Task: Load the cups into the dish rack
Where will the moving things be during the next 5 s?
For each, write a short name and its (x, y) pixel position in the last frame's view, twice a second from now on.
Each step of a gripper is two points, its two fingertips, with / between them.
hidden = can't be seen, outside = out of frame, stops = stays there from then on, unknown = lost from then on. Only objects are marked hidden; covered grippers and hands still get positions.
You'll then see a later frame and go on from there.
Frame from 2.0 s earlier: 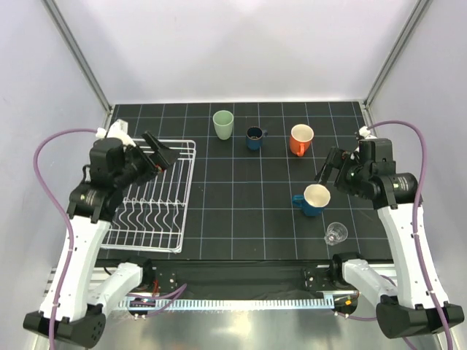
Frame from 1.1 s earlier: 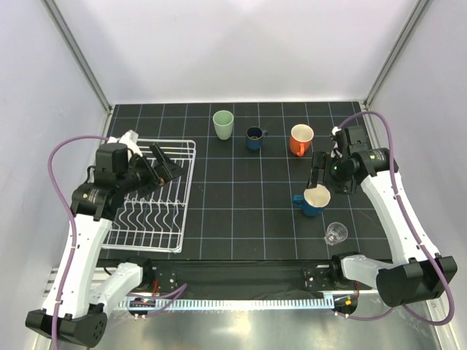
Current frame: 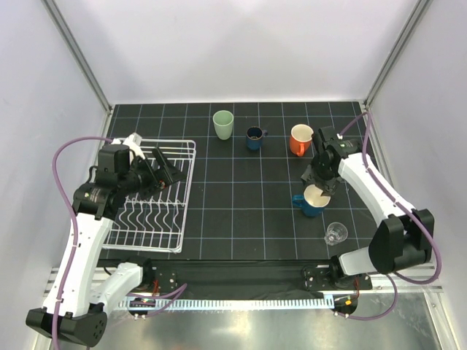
large blue mug with cream interior: (313, 201) (314, 201) (299, 180) (272, 151) (263, 137) (258, 131) (254, 129) (235, 136) (187, 138) hidden hidden
robot's left gripper: (164, 187)/(184, 175) (163, 188)/(183, 178) (172, 190)/(189, 180) (212, 170)/(223, 157) (244, 154)/(250, 142) (256, 147)/(259, 136) (262, 144)/(262, 143) (245, 155)/(246, 153) (177, 157)/(179, 156) (143, 165)/(146, 164) (143, 168)/(145, 167)
robot's right gripper: (307, 186)/(321, 195) (309, 190)/(312, 192) (305, 188)/(305, 188) (278, 147)/(278, 147) (271, 118)/(271, 118) (266, 123)/(266, 123) (265, 125)/(265, 125) (266, 136)/(275, 139) (282, 156)/(297, 159) (297, 166)/(315, 167) (306, 169)/(325, 169)

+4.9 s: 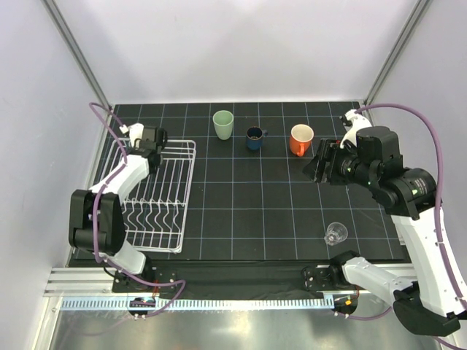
robot's left gripper: (144, 167)/(146, 166) (139, 174)/(141, 173) (138, 172)/(141, 171) (135, 172)/(146, 164) (139, 175)/(152, 162) (173, 212)/(189, 203) (173, 218)/(190, 212) (173, 208)/(193, 205) (176, 205)/(196, 202) (181, 198)/(202, 195) (180, 197)/(201, 194)
robot's right gripper: (305, 169)/(324, 170) (304, 168)/(323, 168) (304, 168)/(323, 168) (303, 168)/(322, 168) (294, 170)/(312, 170) (280, 171)/(297, 173) (277, 147)/(293, 153) (261, 110)/(275, 114) (254, 119)/(265, 122) (259, 130)/(270, 132) (259, 137)/(267, 139)

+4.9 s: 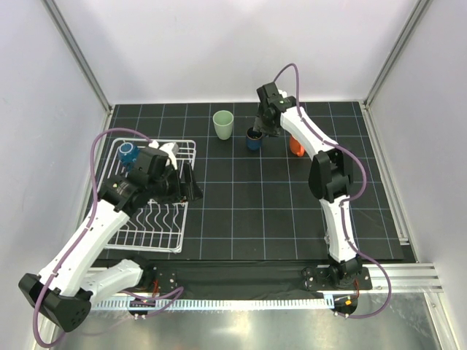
small dark blue mug: (255, 139) (254, 139) (245, 132) (242, 144) (251, 144) (254, 134) (252, 126) (252, 121) (251, 120) (251, 118) (244, 122)
robot's left gripper: (181, 197)/(201, 195) (177, 191)/(198, 189) (183, 174)/(206, 171) (207, 148)/(227, 147) (230, 122)/(242, 114) (243, 121)/(244, 103) (247, 125)/(244, 105) (247, 125)/(243, 107) (249, 127)/(244, 107) (252, 127)/(249, 109) (251, 126)/(249, 112)
robot's right gripper: (258, 134)/(269, 136) (260, 138)/(262, 139) (254, 134)/(254, 134) (255, 137)/(255, 137) (265, 136)/(265, 136) (270, 126)/(270, 126) (268, 117)/(268, 117) (268, 116)/(268, 116) (268, 114)/(268, 114) (266, 112)/(266, 112) (265, 118)/(270, 117)

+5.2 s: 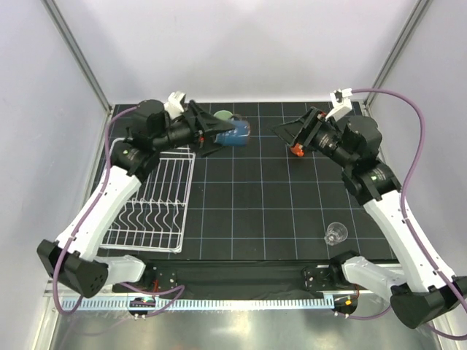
small dark blue mug: (233, 132) (176, 179) (153, 209) (156, 224) (157, 228) (158, 232) (158, 233) (158, 235) (158, 239) stops
robot's left gripper: (228, 141)/(233, 127) (152, 201)/(165, 186) (144, 224)/(155, 207) (150, 237)/(159, 220) (150, 238)/(160, 221) (152, 241)/(159, 223) (151, 244)/(159, 227) (152, 245)/(159, 227) (151, 248)/(160, 224) (155, 231)/(166, 206) (160, 217)/(174, 194)
robot's right gripper: (274, 128)/(286, 130) (285, 153)/(300, 157) (281, 158)/(296, 162) (282, 164)/(297, 168) (282, 166)/(297, 170) (283, 166)/(297, 170) (283, 168)/(297, 173) (283, 168)/(298, 173) (284, 168)/(298, 172) (288, 170)/(303, 174) (298, 178)/(315, 184)

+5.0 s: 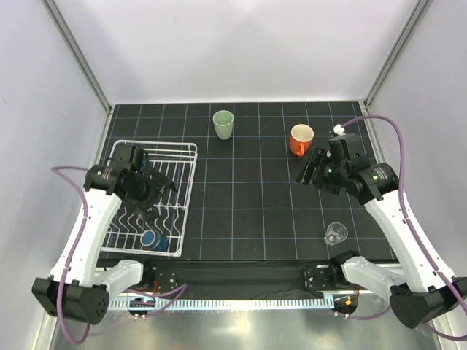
clear glass cup: (336, 233) (336, 233) (336, 233) (335, 233) (322, 202) (271, 131) (244, 126) (232, 130) (231, 131) (212, 144) (168, 172)
robot's left gripper: (161, 214)/(176, 192) (172, 188)/(189, 170) (174, 180)/(191, 164) (177, 179)/(193, 162) (185, 176)/(200, 156) (208, 153)/(212, 130) (223, 143)/(224, 120) (229, 137)/(228, 114) (229, 130)/(228, 122) (221, 144)/(223, 134) (154, 181)/(162, 171)
robot's right gripper: (299, 179)/(316, 185) (325, 198)/(337, 207) (326, 220)/(336, 228) (328, 226)/(333, 230) (320, 190)/(320, 190) (269, 125)/(269, 125) (250, 124)/(250, 124) (239, 129)/(239, 129) (237, 127)/(237, 127) (238, 132)/(243, 138) (267, 158)/(278, 163)

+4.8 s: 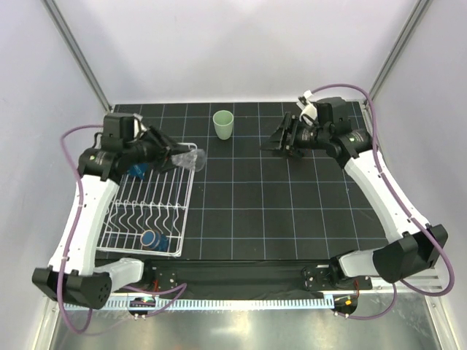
clear glass cup: (189, 160) (132, 194) (105, 218) (108, 229) (112, 235) (114, 236) (114, 236) (115, 236) (115, 235) (116, 234) (120, 236)
robot's left gripper: (182, 162)/(188, 151) (111, 194)/(119, 182) (95, 223)/(101, 210) (100, 237)/(106, 225) (103, 239)/(108, 227) (106, 241)/(112, 230) (108, 242)/(113, 231) (104, 239)/(109, 227) (107, 240)/(112, 229) (109, 238)/(114, 226) (113, 238)/(117, 227)
robot's right gripper: (261, 149)/(271, 154) (269, 165)/(280, 170) (242, 183)/(254, 185) (239, 190)/(251, 191) stops

